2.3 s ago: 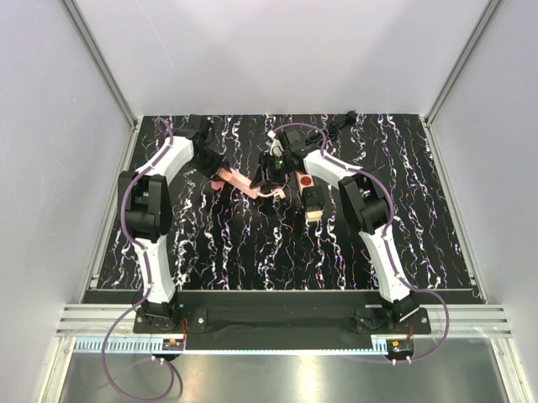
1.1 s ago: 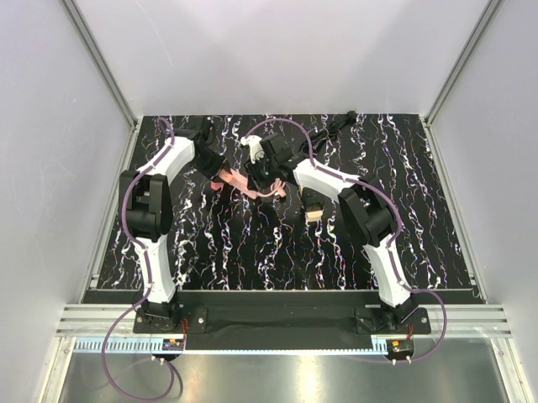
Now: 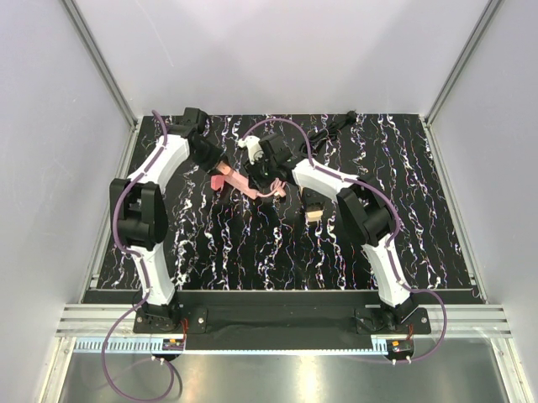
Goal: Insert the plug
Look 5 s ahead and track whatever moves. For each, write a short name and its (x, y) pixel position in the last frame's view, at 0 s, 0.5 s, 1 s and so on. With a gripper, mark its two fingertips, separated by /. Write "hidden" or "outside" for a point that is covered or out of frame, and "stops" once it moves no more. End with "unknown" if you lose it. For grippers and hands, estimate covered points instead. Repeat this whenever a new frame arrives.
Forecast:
pink power strip: (237, 181) (237, 182) (234, 183) (230, 185) (229, 184) (227, 184) (225, 183) (228, 181) stops
peach plug adapter: (223, 168) (220, 167) (220, 168) (217, 168) (209, 166) (211, 169) (217, 172) (224, 169) (222, 170) (221, 175) (220, 175)
coral red plug adapter: (217, 182) (217, 182) (214, 184) (210, 186) (210, 185) (208, 184) (204, 179) (208, 171) (212, 170) hidden hidden
robot's left gripper: (222, 172)/(227, 166) (219, 171)/(224, 165) (219, 171)/(224, 165) (218, 173)/(223, 167) (204, 166)/(209, 160) (208, 171)/(214, 166) (218, 174)/(224, 169) (226, 172)/(231, 166) (222, 174)/(227, 169) (221, 180)/(226, 174) (222, 180)/(227, 174)

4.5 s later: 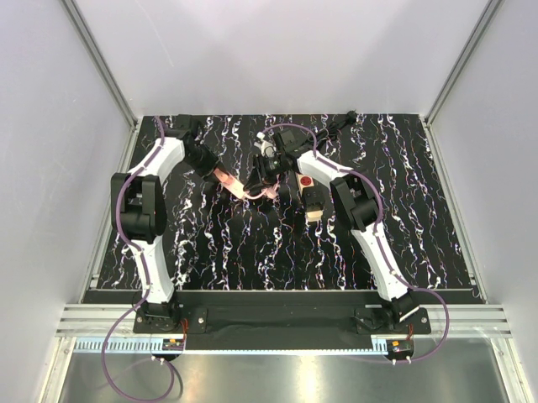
robot's left gripper: (221, 180)/(226, 174) (222, 180)/(227, 175) (224, 180)/(229, 174) (225, 179)/(230, 174) (226, 179)/(232, 174) (228, 177)/(233, 173) (226, 184)/(239, 174) (219, 186)/(236, 175) (214, 188)/(231, 178) (219, 172)/(219, 172) (226, 175)/(226, 175)

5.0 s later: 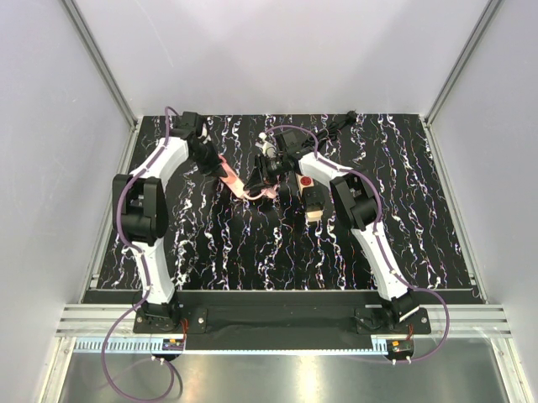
peach plug adapter: (230, 177) (229, 177) (230, 178) (231, 177) (229, 177) (229, 178) (230, 179) (228, 182) (221, 191) stops
coral red plug adapter: (219, 163) (216, 166) (219, 167) (221, 166) (215, 168) (216, 168) (219, 168) (215, 171) (206, 182) stops
robot's left gripper: (226, 175)/(226, 175) (224, 170)/(224, 170) (224, 169)/(224, 169) (228, 174)/(228, 174) (226, 165)/(230, 164) (224, 165)/(224, 165) (228, 174)/(228, 174) (226, 173)/(228, 172) (210, 161)/(218, 158) (202, 167)/(229, 164) (208, 165)/(234, 171)
robot's right gripper: (246, 190)/(249, 191) (245, 190)/(248, 191) (245, 190)/(248, 191) (245, 190)/(248, 191) (246, 190)/(248, 192) (246, 192)/(248, 194) (246, 192)/(248, 194) (245, 191)/(248, 194) (243, 188)/(249, 193) (252, 167)/(271, 170) (304, 176)/(330, 176)

